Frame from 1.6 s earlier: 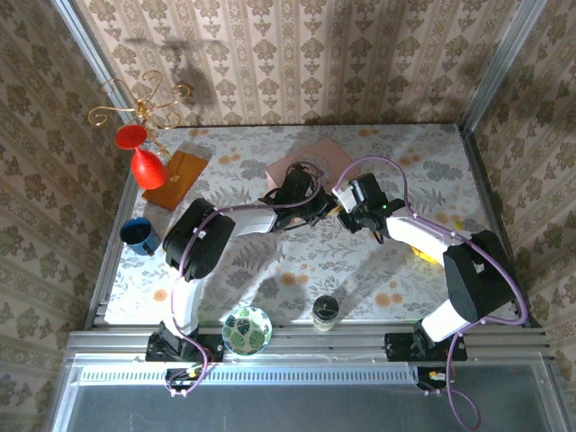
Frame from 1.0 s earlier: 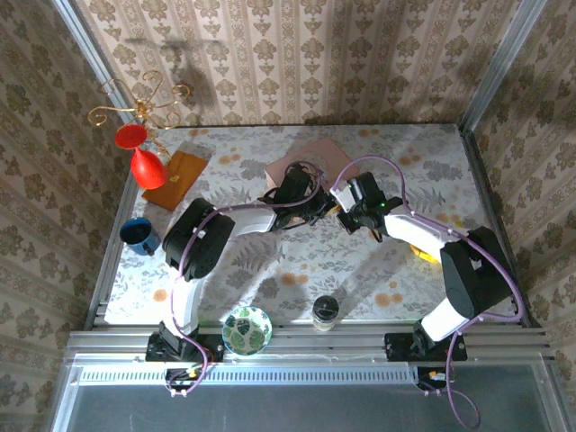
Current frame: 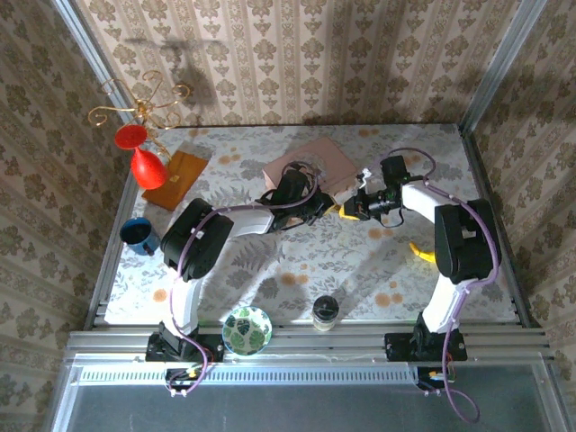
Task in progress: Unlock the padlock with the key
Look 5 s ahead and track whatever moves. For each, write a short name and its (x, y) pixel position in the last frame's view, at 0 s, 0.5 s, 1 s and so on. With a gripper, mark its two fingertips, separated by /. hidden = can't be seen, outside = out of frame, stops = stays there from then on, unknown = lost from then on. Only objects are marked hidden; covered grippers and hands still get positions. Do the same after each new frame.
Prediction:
small brass padlock: (334, 201) (333, 198) (332, 195) (330, 192) (329, 190) (329, 189) stops
small keys on ring: (342, 212) (341, 209) (341, 207) (340, 204) (339, 203) (340, 203) (334, 205) (328, 205) (324, 205) stops
robot's left gripper: (334, 204)/(335, 204) (334, 211)/(345, 197) (324, 208)/(343, 192) (312, 201)/(334, 189) (271, 178)/(299, 171) (260, 175)/(289, 168) stops
robot's right gripper: (342, 213)/(342, 213) (344, 207)/(344, 207) (344, 205)/(347, 210) (350, 203)/(355, 208) (337, 193)/(343, 194) (336, 189)/(342, 190) (331, 189)/(337, 191) (328, 188)/(334, 189) (327, 192)/(332, 193) (326, 195)/(332, 197) (323, 192)/(328, 194)

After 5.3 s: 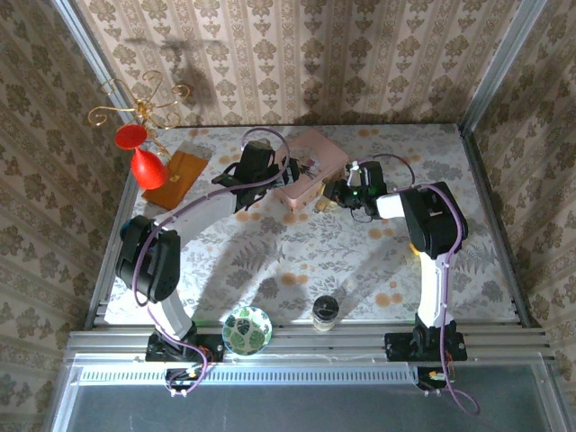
small brass padlock: (324, 189) (322, 187) (322, 187) (322, 186) (323, 186) (324, 185) (329, 182) (339, 179) (351, 183) (368, 195) (380, 220)
small keys on ring: (320, 204) (316, 202) (315, 201) (314, 200) (315, 199) (317, 195) (322, 190) (333, 188) (343, 193) (362, 206) (376, 231)
robot's left gripper: (263, 175)/(292, 168) (264, 176)/(292, 168) (265, 178)/(293, 171) (269, 160)/(299, 165) (266, 164)/(295, 172) (265, 165)/(294, 173) (264, 165)/(293, 173) (264, 165)/(293, 173) (262, 166)/(291, 174) (253, 171)/(282, 179) (241, 181)/(270, 193)
robot's right gripper: (322, 191)/(325, 194) (320, 188)/(322, 190) (319, 187)/(320, 187) (321, 187)/(322, 187) (323, 186)/(323, 186) (325, 184)/(325, 184) (330, 182)/(330, 182) (344, 178)/(344, 178) (351, 183)/(351, 183) (367, 195)/(368, 195) (384, 218)/(384, 218)

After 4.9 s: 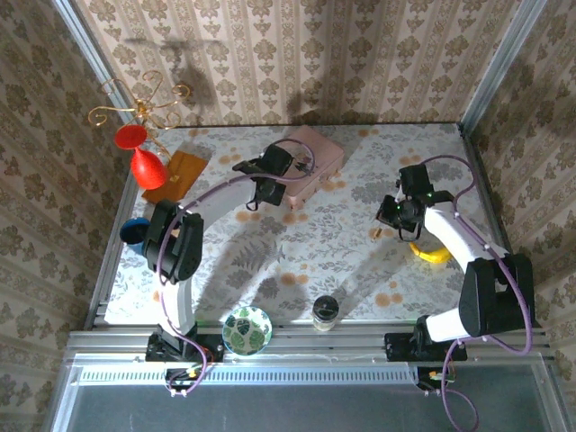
small brass padlock: (380, 220) (380, 217) (371, 203) stops
small keys on ring: (376, 231) (376, 229) (373, 215) stops
robot's left gripper: (242, 181)/(271, 192) (237, 182)/(268, 192) (230, 192)/(262, 200) (215, 198)/(249, 203) (175, 221)/(210, 217) (156, 220)/(191, 214) (158, 206)/(191, 203) (167, 203)/(199, 202) (180, 203)/(210, 206) stops
robot's right gripper: (382, 217)/(383, 218) (381, 213)/(382, 213) (373, 204)/(374, 204) (371, 202)/(383, 204) (387, 204)/(411, 211) (404, 208)/(437, 217) (410, 206)/(444, 214) (411, 198)/(445, 205) (405, 202)/(437, 208) (395, 204)/(426, 208) (386, 195)/(416, 196)

